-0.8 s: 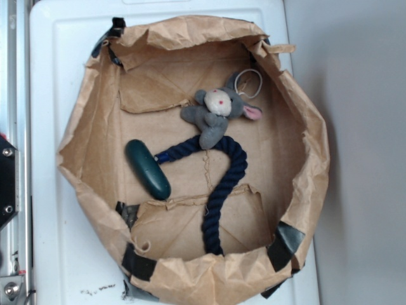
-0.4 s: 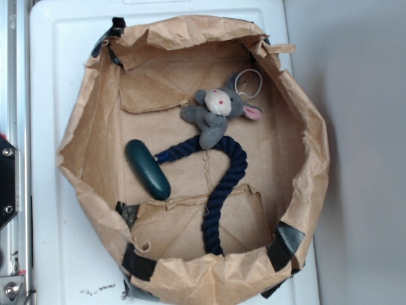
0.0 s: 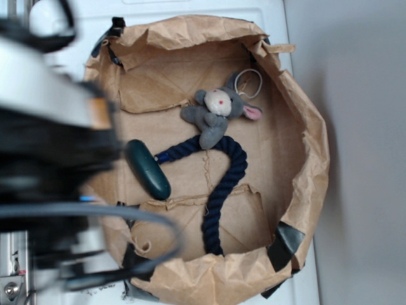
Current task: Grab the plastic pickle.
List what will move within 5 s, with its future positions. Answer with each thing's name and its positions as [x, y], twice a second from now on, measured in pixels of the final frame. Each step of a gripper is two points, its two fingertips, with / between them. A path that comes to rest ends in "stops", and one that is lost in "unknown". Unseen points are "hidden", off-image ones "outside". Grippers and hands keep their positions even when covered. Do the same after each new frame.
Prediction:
black robot gripper: [114, 130]/[25, 143] [178, 135]/[89, 141] [241, 140]/[152, 140] [202, 138]/[125, 122] [185, 141]/[117, 116] [199, 151]/[137, 128] [181, 164]/[122, 141] [173, 170]/[117, 148] [178, 172]/[124, 150] [179, 173]/[132, 154] [167, 176]/[133, 161]

